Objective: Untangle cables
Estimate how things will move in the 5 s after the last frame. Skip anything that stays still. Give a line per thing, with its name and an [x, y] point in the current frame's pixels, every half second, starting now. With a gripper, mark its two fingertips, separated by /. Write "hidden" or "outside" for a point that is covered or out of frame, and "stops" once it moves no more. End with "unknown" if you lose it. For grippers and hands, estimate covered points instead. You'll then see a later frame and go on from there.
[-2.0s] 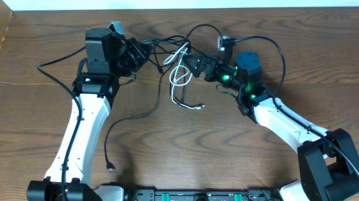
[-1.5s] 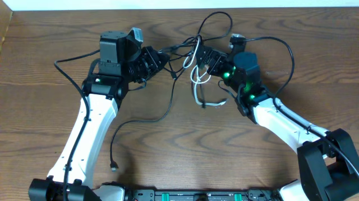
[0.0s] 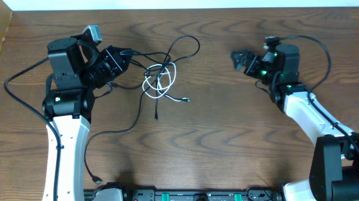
white cable: [161, 82] [171, 84] [180, 85] [185, 84] [193, 82] [197, 86] [200, 87] [205, 85] [209, 84] [209, 85] [209, 90]
long black cable: [139, 87] [148, 87] [157, 87] [162, 88] [165, 88] [165, 90] [168, 91] [173, 93] [179, 95] [180, 95] [180, 105]
short black cable: [146, 73] [157, 73] [168, 73] [174, 74] [172, 74] [172, 76] [176, 78] [180, 83] [184, 88] [185, 90] [181, 95]
robot's left gripper: [130, 51]/[131, 50] [143, 52]/[144, 52] [167, 57]/[168, 56] [165, 56]/[166, 55] [141, 58]/[146, 55] [131, 65]/[143, 59] [129, 66]/[155, 59] [147, 81]/[172, 93] [153, 66]/[176, 82] [165, 63]/[185, 84] [146, 54]/[173, 67]
robot's right gripper: [230, 54]/[248, 61] [191, 71]/[206, 66] [189, 68]/[193, 66] [193, 66]/[193, 66] [198, 64]/[198, 64] [196, 68]/[196, 68] [196, 68]/[196, 68] [200, 62]/[200, 62] [203, 64]/[203, 64] [204, 65]/[204, 65] [201, 74]/[201, 74]

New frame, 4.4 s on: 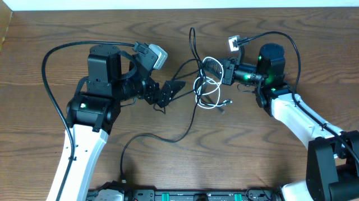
white cable: [209, 85] [209, 88] [209, 93] [209, 90] [212, 82] [210, 83] [209, 84] [209, 84] [206, 86] [204, 88] [200, 88]
long black cable: [181, 95] [180, 102] [180, 111] [181, 108] [186, 99] [183, 99] [181, 99] [181, 99] [179, 100] [177, 101] [173, 101]
short black cable: [185, 89] [182, 94] [179, 98] [180, 96] [183, 90] [185, 92] [186, 94] [186, 94] [185, 95] [184, 97] [181, 97]
robot's left gripper: [164, 63]/[185, 83] [153, 57]/[178, 74] [151, 57]/[177, 69] [162, 59]/[184, 77] [155, 56]/[180, 71] [162, 61]/[185, 70] [186, 73]/[204, 77] [186, 74]/[204, 72] [187, 75]/[204, 71] [189, 76]/[200, 73] [195, 81]/[202, 79]
robot's right gripper: [204, 65]/[204, 65] [202, 70]/[202, 70] [200, 78]/[200, 78] [200, 73]/[200, 73] [206, 59]/[206, 59] [201, 62]/[201, 62] [201, 60]/[201, 60] [201, 61]/[201, 61] [195, 64]/[195, 64] stops

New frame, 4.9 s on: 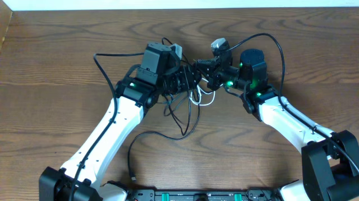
white cable: [203, 90] [190, 80] [178, 70] [181, 65] [188, 67] [200, 65] [192, 65] [169, 65] [157, 68] [144, 76] [113, 84]
long black cable: [175, 102] [166, 97] [158, 92] [160, 88] [167, 89] [178, 85] [179, 86] [182, 89] [191, 92] [198, 98] [199, 102]
short black cable: [183, 98] [174, 93] [166, 88] [169, 85] [174, 87] [181, 85] [176, 85] [160, 84] [145, 83] [128, 88] [117, 93]
robot's left gripper: [192, 80]/[202, 77] [198, 79]/[199, 79] [175, 62]/[176, 62] [176, 54]/[177, 54] [188, 58]/[188, 58] [201, 58]/[201, 58] [193, 58]/[194, 58] [141, 53]/[142, 52] [111, 60]/[112, 60] [85, 67]/[86, 67] [52, 82]/[53, 81]
robot's right gripper: [195, 64]/[195, 64] [199, 64]/[199, 64] [206, 63]/[213, 61] [190, 82]/[195, 72] [188, 83]/[196, 72] [192, 81]/[198, 73] [197, 81]/[197, 81] [216, 81]/[216, 81] [243, 80]/[243, 80] [253, 80]/[253, 80] [265, 83]/[265, 83]

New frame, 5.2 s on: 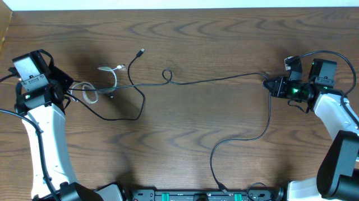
white cable: [96, 87] [102, 78] [140, 77] [158, 85] [171, 96] [182, 104] [182, 104] [181, 104] [183, 87] [184, 74] [183, 77]
long black cable: [200, 103] [185, 108] [188, 106] [195, 108] [203, 111] [209, 114] [209, 114] [209, 114] [216, 102] [222, 91] [223, 87]
short black cable: [114, 94] [121, 94] [141, 88] [153, 94] [163, 103] [171, 110] [171, 110] [171, 110] [170, 102] [169, 94] [169, 92]
robot's left gripper: [54, 82]/[55, 81] [96, 68]/[98, 68] [149, 69]/[151, 70] [160, 69]/[175, 84] [152, 74]/[169, 88] [147, 81]/[165, 94] [147, 82]/[166, 94] [147, 82]/[166, 94] [147, 82]/[166, 94] [154, 83]/[172, 95] [162, 74]/[179, 91]
robot's right gripper: [265, 83]/[265, 83] [253, 82]/[263, 81] [218, 90]/[224, 81] [199, 95]/[205, 83] [200, 93]/[207, 82] [205, 95]/[218, 87] [203, 102]/[215, 91] [199, 106]/[204, 101] [200, 76]/[200, 76] [216, 45]/[216, 45] [217, 43]/[217, 43]

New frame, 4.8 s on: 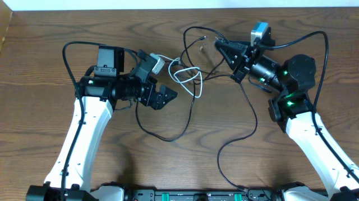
white cable: [183, 74] [184, 81] [183, 80] [187, 80] [186, 81] [182, 87] [166, 77] [141, 68] [112, 73] [83, 87] [57, 111]
long black cable: [223, 88] [223, 87] [224, 87] [224, 87] [225, 87] [228, 89] [230, 93] [236, 96] [244, 98] [251, 100] [259, 103]
short black cable: [169, 92] [170, 92] [171, 92] [171, 92] [171, 92] [171, 93] [167, 92] [166, 94] [168, 96] [172, 97] [175, 98]
robot's left gripper: [159, 80]/[177, 94] [162, 72]/[179, 91] [177, 83]/[187, 108] [185, 84]/[192, 108] [190, 92]/[190, 93] [188, 85]/[189, 86] [149, 58]/[150, 60] [85, 50]/[86, 51] [38, 58]/[39, 58] [2, 76]/[4, 76] outside
robot's right gripper: [217, 44]/[217, 44] [222, 41]/[222, 41] [224, 40]/[224, 40] [224, 40]/[224, 40] [224, 40]/[224, 40] [234, 44]/[234, 44] [250, 56]/[250, 56] [272, 69]/[272, 69] [294, 76]/[294, 76] [302, 80]/[302, 80] [318, 88]/[318, 88]

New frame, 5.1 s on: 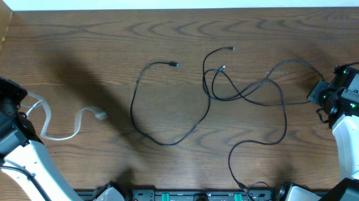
white cable: [52, 116] [55, 90] [106, 75] [139, 76] [166, 79] [187, 83] [191, 82] [196, 74] [231, 52] [304, 39] [346, 54]
robot's left gripper: outside [25, 50]/[26, 49] [89, 33]/[90, 33] [135, 32]/[136, 33] [171, 42]/[172, 43] [194, 52]/[195, 53] [194, 52]/[195, 53] [185, 41]/[204, 64] [185, 46]/[203, 67] [180, 54]/[200, 70] [180, 69]/[199, 78]
robot's right gripper: [318, 89]/[321, 91] [278, 80]/[301, 81] [246, 84]/[260, 69] [213, 96]/[222, 73] [192, 98]/[203, 73] [185, 89]/[200, 66] [194, 73]/[194, 73] [195, 67]/[195, 67] [242, 28]/[242, 28] [346, 9]/[346, 9] outside

